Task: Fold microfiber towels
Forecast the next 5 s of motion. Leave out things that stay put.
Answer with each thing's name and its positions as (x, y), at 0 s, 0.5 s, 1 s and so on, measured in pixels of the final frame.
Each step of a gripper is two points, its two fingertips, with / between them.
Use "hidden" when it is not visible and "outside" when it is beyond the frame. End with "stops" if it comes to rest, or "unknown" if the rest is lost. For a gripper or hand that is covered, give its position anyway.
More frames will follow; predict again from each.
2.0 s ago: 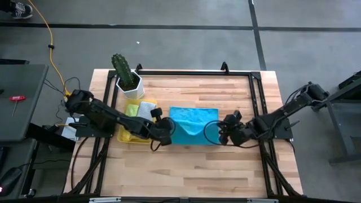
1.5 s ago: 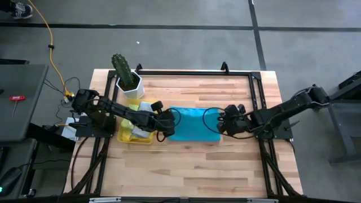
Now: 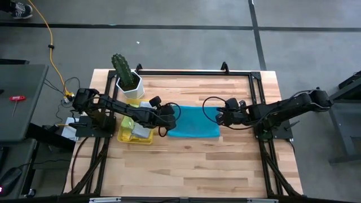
robot's left gripper: (169, 107)/(170, 108) (170, 107)/(170, 107) (169, 102)/(171, 105) (172, 108)/(175, 116) (173, 133)/(172, 141) (172, 131)/(171, 139) (171, 133)/(169, 141) (169, 138)/(169, 139) (169, 138)/(169, 138) (169, 138)/(169, 138) (166, 144)/(166, 144)
robot's right gripper: (222, 108)/(222, 108) (222, 108)/(222, 108) (220, 107)/(225, 104) (218, 111)/(225, 107) (211, 134)/(214, 126) (209, 137)/(211, 129) (209, 137)/(211, 129) (218, 137)/(218, 129) (215, 142)/(214, 134) (219, 139)/(219, 139) (219, 152)/(219, 152)

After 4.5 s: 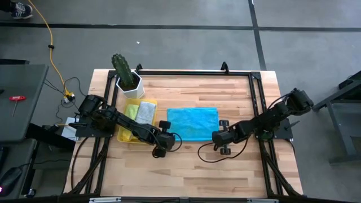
blue microfiber towel: (193, 124) (193, 127) (194, 131) stops
robot's left gripper: (169, 138)/(169, 138) (166, 144)/(166, 144) (167, 136)/(167, 136) (168, 125)/(168, 125) (168, 122)/(168, 122) (168, 120)/(169, 122) (170, 118)/(170, 125) (172, 129)/(171, 137) (169, 133)/(168, 140) (171, 134)/(170, 141) (173, 133)/(171, 142)
robot's right gripper: (219, 139)/(219, 139) (219, 152)/(219, 152) (218, 143)/(218, 143) (218, 132)/(218, 132) (217, 131)/(217, 131) (216, 130)/(217, 129) (215, 130)/(218, 123) (213, 141)/(215, 133) (213, 140)/(215, 133) (216, 135)/(221, 130) (218, 134)/(224, 131)

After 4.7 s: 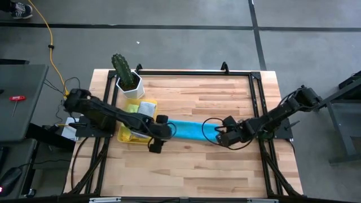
blue microfiber towel: (193, 130) (192, 130) (192, 130) (193, 130) (199, 128) (207, 126) (208, 124) (202, 124) (203, 123) (201, 121) (198, 119)
robot's left gripper: (168, 134)/(167, 141) (169, 127)/(167, 136) (162, 118)/(161, 127) (162, 118)/(161, 127) (162, 118)/(161, 127) (162, 118)/(161, 128) (162, 118)/(161, 127) (172, 124)/(172, 129) (184, 133)/(184, 133) (183, 125)/(183, 125) (184, 125)/(184, 125)
robot's right gripper: (221, 133)/(227, 130) (217, 132)/(224, 129) (212, 134)/(219, 132) (213, 134)/(219, 132) (227, 128)/(228, 128) (241, 125)/(241, 125) (222, 123)/(222, 123) (219, 120)/(219, 120) (221, 118)/(221, 118) (223, 118)/(223, 118) (213, 118)/(213, 118)

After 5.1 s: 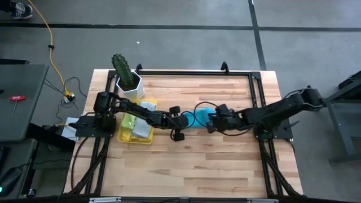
robot's left gripper: (184, 125)/(184, 125) (185, 125)/(185, 125) (185, 125)/(185, 125) (185, 124)/(185, 124) (184, 126)/(184, 126) (180, 120)/(180, 120) (175, 115)/(175, 115) (175, 115)/(175, 115) (171, 127)/(171, 127) (160, 126)/(160, 126) (146, 117)/(146, 117)
robot's right gripper: (210, 118)/(210, 118) (196, 120)/(196, 120) (191, 121)/(192, 120) (189, 121)/(194, 116) (195, 119)/(199, 112) (191, 116)/(196, 110) (191, 126)/(195, 121) (191, 122)/(194, 116) (195, 129)/(195, 122) stops

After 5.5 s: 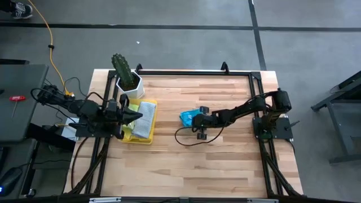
blue microfiber towel: (192, 119) (163, 114) (149, 104) (142, 97) (143, 104) (140, 109) stops
robot's left gripper: (143, 115)/(143, 115) (142, 116)/(142, 116) (140, 118)/(140, 118) (140, 121)/(140, 121) (139, 120)/(139, 120) (140, 120)/(140, 120) (140, 121)/(140, 121) (140, 121)/(140, 121) (140, 121)/(140, 121) (141, 119)/(141, 119) (154, 106)/(154, 106)
robot's right gripper: (196, 124)/(196, 124) (168, 116)/(168, 116) (148, 104)/(148, 104) (146, 100)/(146, 100) (144, 109)/(144, 109) (140, 113)/(141, 112) (137, 115)/(141, 110) (138, 119)/(141, 111) (156, 117)/(157, 110) (188, 116)/(191, 109) (202, 107)/(205, 100)

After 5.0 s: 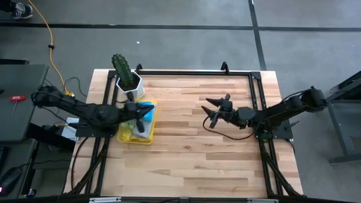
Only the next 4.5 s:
robot's left gripper: (154, 106)/(154, 106) (152, 107)/(152, 107) (147, 110)/(147, 110) (154, 111)/(154, 111) (155, 114)/(155, 114) (144, 113)/(144, 113) (142, 120)/(142, 120) stops
robot's right gripper: (202, 107)/(205, 100) (201, 106)/(205, 100) (201, 106)/(205, 100) (201, 106)/(205, 100) (201, 106)/(205, 100) (201, 107)/(205, 100) (201, 107)/(205, 100) (201, 109)/(204, 102) (219, 107)/(219, 106) (224, 107)/(224, 107)

